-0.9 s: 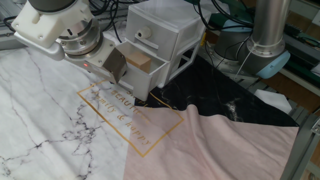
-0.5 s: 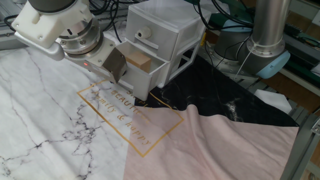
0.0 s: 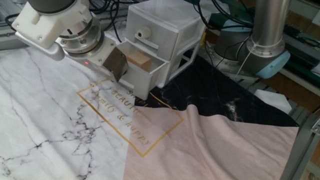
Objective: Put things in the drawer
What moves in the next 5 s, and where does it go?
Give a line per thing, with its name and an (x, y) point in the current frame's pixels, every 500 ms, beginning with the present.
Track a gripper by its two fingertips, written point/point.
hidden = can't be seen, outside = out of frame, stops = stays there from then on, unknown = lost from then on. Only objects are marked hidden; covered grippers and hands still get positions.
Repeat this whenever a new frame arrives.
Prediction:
white plastic drawer with black knob: (143, 66) (144, 66) (144, 66) (144, 66) (144, 65) (147, 63) (151, 60) (154, 57) (157, 55) (159, 54) (161, 53)
wooden block: (138, 62) (139, 62) (139, 62) (139, 62) (139, 61) (141, 60) (145, 58) (149, 56) (150, 55) hidden hidden
robot gripper: (91, 69)/(112, 82) (94, 66)/(114, 80) (90, 71)/(110, 84) (87, 71)/(108, 86) (90, 68)/(110, 82) (94, 64)/(114, 78) (98, 61)/(119, 74) (104, 59)/(125, 72) (108, 57)/(128, 70) (110, 56)/(131, 69) (113, 55)/(134, 67)

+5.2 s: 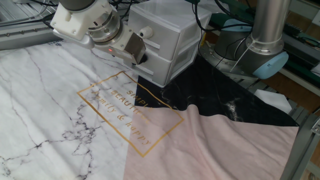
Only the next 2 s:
robot gripper: (114, 54)/(135, 66) (113, 55)/(134, 68) (104, 61)/(125, 73) (92, 71)/(114, 84) (80, 87)/(102, 103)

